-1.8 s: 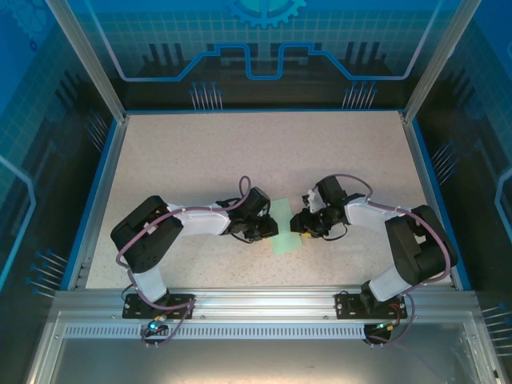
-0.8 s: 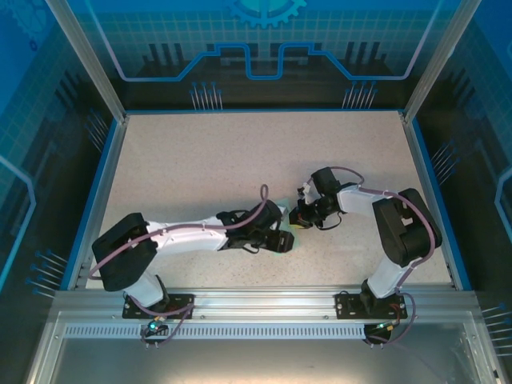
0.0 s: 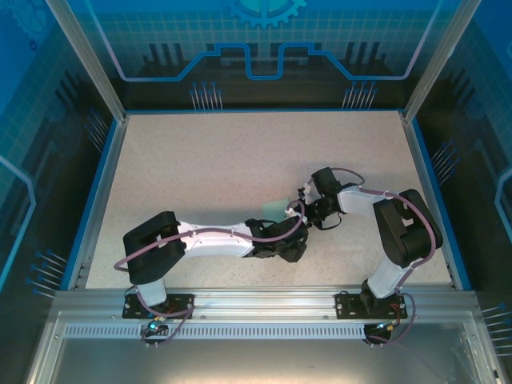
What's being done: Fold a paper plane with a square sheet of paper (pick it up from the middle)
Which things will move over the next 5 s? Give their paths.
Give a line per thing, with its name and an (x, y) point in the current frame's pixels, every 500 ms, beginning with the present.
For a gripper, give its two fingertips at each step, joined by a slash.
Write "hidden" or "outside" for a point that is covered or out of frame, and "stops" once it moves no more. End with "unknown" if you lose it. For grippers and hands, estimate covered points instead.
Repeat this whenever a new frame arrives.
robot's left gripper: (282, 238)/(298, 248) (283, 238)/(288, 240) (279, 240)/(280, 241) (280, 242)/(281, 242) (276, 237)/(277, 237) stops
robot's right gripper: (287, 224)/(287, 225) (288, 225)/(289, 225) (291, 220)/(296, 222) (285, 213)/(286, 213) (283, 217)/(285, 217) (283, 217)/(284, 218) (283, 217)/(284, 218) (282, 217)/(284, 218) (282, 217)/(284, 218) (282, 217)/(284, 218) (294, 211)/(297, 212)

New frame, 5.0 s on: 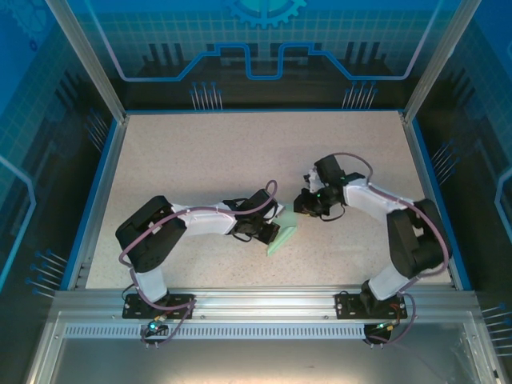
robot's left gripper: (273, 235)/(273, 236) (273, 235)/(273, 236) (272, 236)/(273, 236) (273, 236)/(274, 237) (273, 236)/(274, 237) (273, 236)/(273, 237) (273, 236)/(273, 237) (273, 236)/(273, 237) (273, 236)/(273, 237) (270, 235)/(275, 238) (275, 226)/(281, 228)
robot's right gripper: (294, 211)/(297, 212) (287, 233)/(288, 234) (279, 235)/(281, 236) (281, 240)/(283, 241) (286, 228)/(288, 229) (288, 231)/(290, 231) (293, 229)/(294, 230) (288, 228)/(290, 229) (286, 230)/(287, 231) stops

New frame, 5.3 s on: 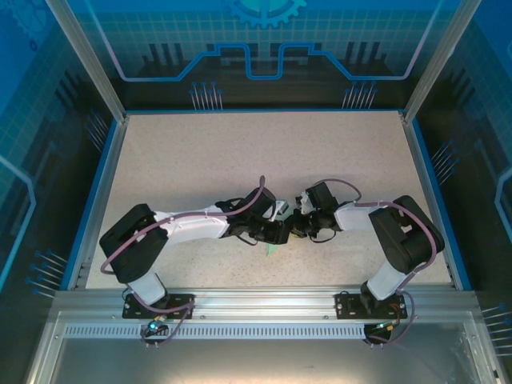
robot's left gripper: (283, 239)/(288, 240) (285, 244)/(289, 245) (280, 245)/(285, 246) (278, 246)/(281, 247) (277, 247)/(280, 248) (273, 250)/(277, 251) (268, 254)/(272, 255) (257, 261)/(260, 263) (273, 244)/(277, 245) stops

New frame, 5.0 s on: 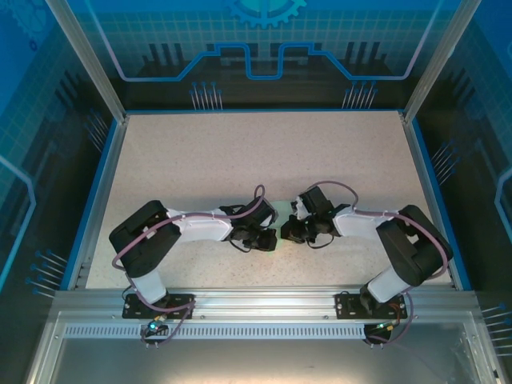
robot's right gripper: (281, 237)/(282, 238) (279, 239)/(280, 239) (283, 232)/(285, 233) (289, 224)/(291, 225) (293, 215)/(295, 216) (282, 230)/(284, 231) (287, 223)/(289, 224) (289, 216)/(293, 217) (278, 227)/(280, 228) stops

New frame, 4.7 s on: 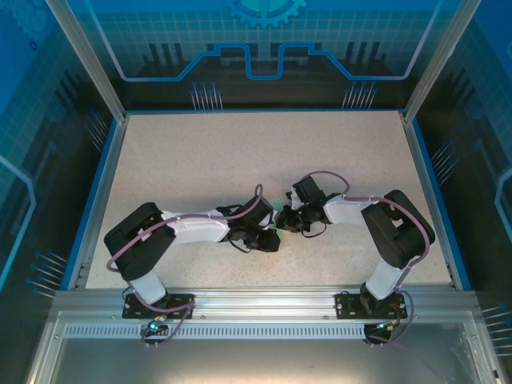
robot's left gripper: (274, 248)/(277, 248) (271, 253)/(273, 253) (261, 261)/(265, 261) (271, 227)/(274, 227) (272, 231)/(273, 231) (267, 233)/(267, 233) (265, 234)/(266, 234) (265, 234)/(266, 234) (264, 233)/(266, 233) (259, 231)/(267, 231) (258, 239)/(270, 240)
robot's right gripper: (277, 227)/(279, 228) (277, 227)/(279, 227) (276, 226)/(278, 227) (285, 211)/(292, 213) (287, 221)/(295, 224) (282, 223)/(291, 227) (280, 222)/(288, 225) (277, 220)/(283, 222) (276, 223)/(279, 223) (279, 225)/(279, 225) (283, 230)/(284, 230)

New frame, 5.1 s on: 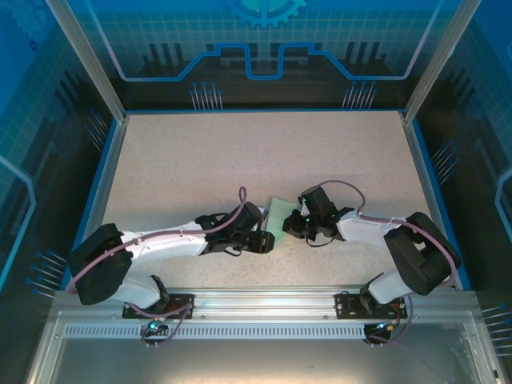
light green paper sheet: (278, 222) (271, 219) (272, 219) (272, 218) (273, 218) (273, 218) (272, 218) (271, 218) (266, 221) (265, 224) (266, 225)
robot's left gripper: (259, 241)/(271, 243) (261, 244)/(274, 249) (261, 241)/(275, 246) (262, 239)/(272, 242) (264, 238)/(271, 240) (264, 238)/(271, 240) (266, 239)/(271, 239) (267, 239)/(268, 239) (260, 238)/(261, 238) (254, 245)/(255, 245) (254, 245)/(257, 246)
robot's right gripper: (284, 229)/(284, 229) (276, 220)/(280, 222) (272, 220)/(276, 221) (272, 218)/(276, 219) (273, 216)/(277, 218) (272, 215)/(278, 217) (272, 218)/(278, 220) (277, 211)/(286, 215) (294, 213)/(305, 218) (295, 219)/(306, 223) (293, 219)/(304, 223)

